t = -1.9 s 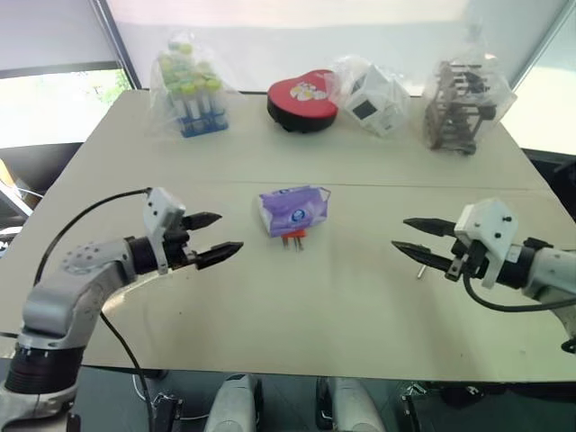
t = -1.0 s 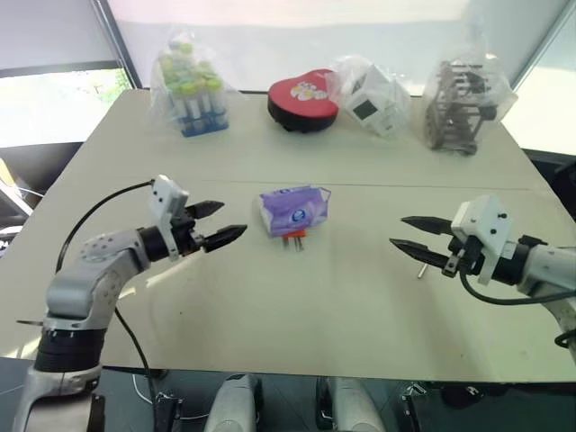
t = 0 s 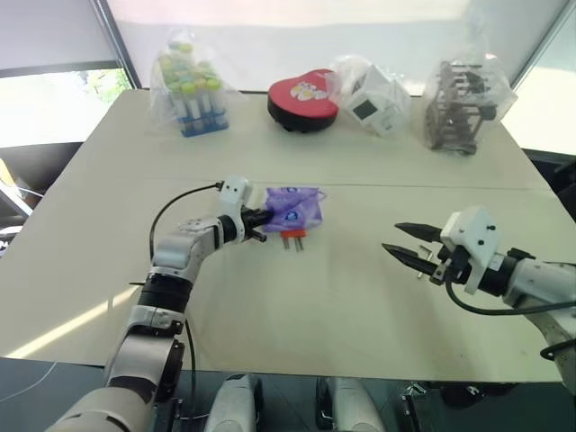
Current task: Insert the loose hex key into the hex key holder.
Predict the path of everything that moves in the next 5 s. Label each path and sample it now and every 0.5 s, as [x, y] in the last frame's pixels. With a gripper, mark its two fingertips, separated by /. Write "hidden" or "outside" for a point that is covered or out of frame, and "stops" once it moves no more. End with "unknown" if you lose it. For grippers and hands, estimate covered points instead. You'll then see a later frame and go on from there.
purple tissue pack: [292, 209] [212, 168] [83, 216] [98, 201] [97, 204] [94, 209] stops
orange hex key holder: [292, 234] [291, 234] [293, 234] [293, 234] [288, 234] [285, 234] [285, 234] [282, 234] [278, 231] [285, 213] [292, 194]
left gripper: [272, 212]/[275, 214] [202, 175]/[207, 181] [83, 227]/[91, 229] [95, 186]/[113, 183] [159, 195]/[184, 200] [206, 213]/[232, 228] [206, 220]/[233, 237] [203, 216]/[232, 233] [205, 213]/[234, 230] [219, 200]/[246, 218] [234, 187]/[259, 207]
right gripper: [394, 225]/[382, 244] [389, 225]/[375, 244] [372, 225]/[361, 245] [372, 226]/[361, 246] [349, 219]/[342, 240] [313, 211]/[312, 234] [298, 206]/[300, 241] [290, 209]/[290, 243] [284, 211]/[281, 241] [293, 195]/[290, 221] [302, 180]/[299, 200]

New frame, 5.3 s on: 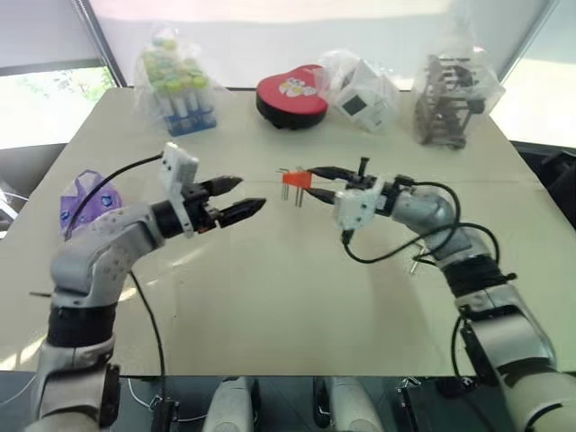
purple tissue pack: [92, 207] [92, 207] [93, 207] [93, 207] [95, 207] [102, 205] stops
orange hex key holder: [296, 183] [294, 184] [290, 182] [294, 183] [299, 182] [301, 180] [305, 184] [306, 185] [304, 182] [310, 181] [310, 185]
silver hex key: [418, 257] [418, 257] [419, 257] [419, 257] [419, 257] [423, 260] [424, 260] [425, 261] [414, 240] [356, 157] [326, 143]
left gripper: [243, 179]/[266, 200] [270, 171]/[289, 193] [292, 171]/[305, 190] [299, 179]/[306, 186] [305, 181]/[310, 185] [308, 179]/[312, 184] [311, 184]/[316, 188] [313, 185]/[317, 189] [311, 181]/[315, 186] [316, 181]/[320, 185] [316, 185]/[321, 189]
right gripper: [307, 170]/[304, 188] [305, 170]/[304, 189] [302, 167]/[302, 188] [304, 165]/[304, 197] [325, 171]/[320, 213] [415, 220]/[389, 242] [423, 230]/[403, 251] [422, 240]/[410, 255] [405, 226]/[403, 228] [360, 143]/[357, 146] [333, 128]/[328, 131]

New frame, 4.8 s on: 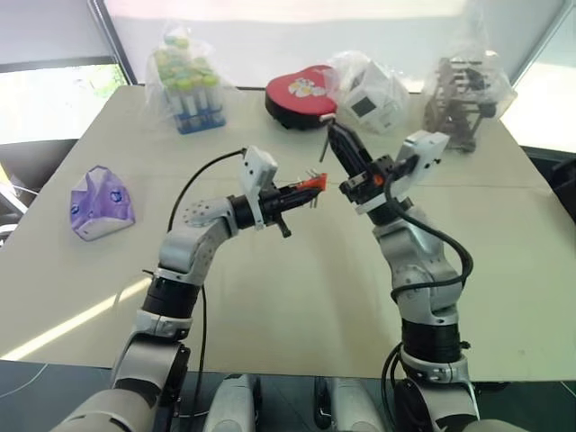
orange hex key holder: [311, 185] [309, 185] [309, 184] [310, 183] [310, 183] [310, 183] [315, 186] [335, 213] [351, 252] [347, 261] [347, 261]
silver hex key: [326, 137] [327, 152] [325, 149] [325, 150] [325, 152] [325, 154] [324, 177] [345, 214] [359, 254] [354, 263] [355, 264]
left gripper: [317, 185]/[321, 189] [315, 185]/[320, 188] [316, 184]/[320, 187] [316, 183]/[320, 187] [316, 183]/[320, 186] [316, 182]/[320, 186] [321, 186]/[325, 190] [341, 211]/[345, 215] [358, 246]/[363, 250] [333, 230]/[345, 246] [299, 200]/[318, 230]
right gripper: [333, 122]/[328, 125] [333, 137]/[328, 139] [331, 132]/[327, 136] [331, 132]/[327, 136] [331, 134]/[327, 137] [331, 136]/[327, 138] [366, 166]/[344, 175] [421, 201]/[395, 208] [429, 199]/[401, 206] [418, 212]/[394, 228] [410, 234]/[392, 260]

